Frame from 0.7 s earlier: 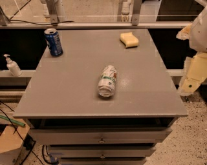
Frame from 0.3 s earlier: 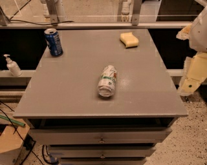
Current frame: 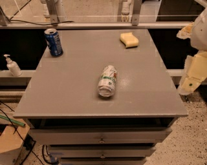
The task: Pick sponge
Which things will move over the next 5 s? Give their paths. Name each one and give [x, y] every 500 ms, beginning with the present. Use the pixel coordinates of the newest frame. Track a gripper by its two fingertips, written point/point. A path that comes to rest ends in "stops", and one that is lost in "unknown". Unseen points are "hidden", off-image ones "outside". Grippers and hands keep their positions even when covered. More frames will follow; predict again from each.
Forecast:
robot gripper: [182, 92]/[178, 35] [176, 82]/[172, 30] [171, 79]/[169, 31] [167, 78]/[168, 34] [159, 74]/[167, 36] [154, 68]/[165, 35] [148, 64]/[161, 34] [143, 60]/[158, 33] [137, 54]/[157, 29] [131, 50]/[153, 29] [125, 48]/[147, 30]

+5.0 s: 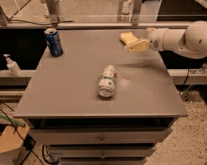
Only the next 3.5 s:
yellow sponge: [129, 40] [129, 40] [129, 40] [129, 40] [129, 39] [127, 37] [124, 29] [122, 23]
robot gripper: [125, 48]/[147, 30] [123, 47]/[145, 31] [120, 47]/[143, 32] [119, 46]/[140, 34] [122, 44]/[135, 35] [124, 42]/[131, 35] [121, 34]/[129, 26] [120, 28]/[128, 19]

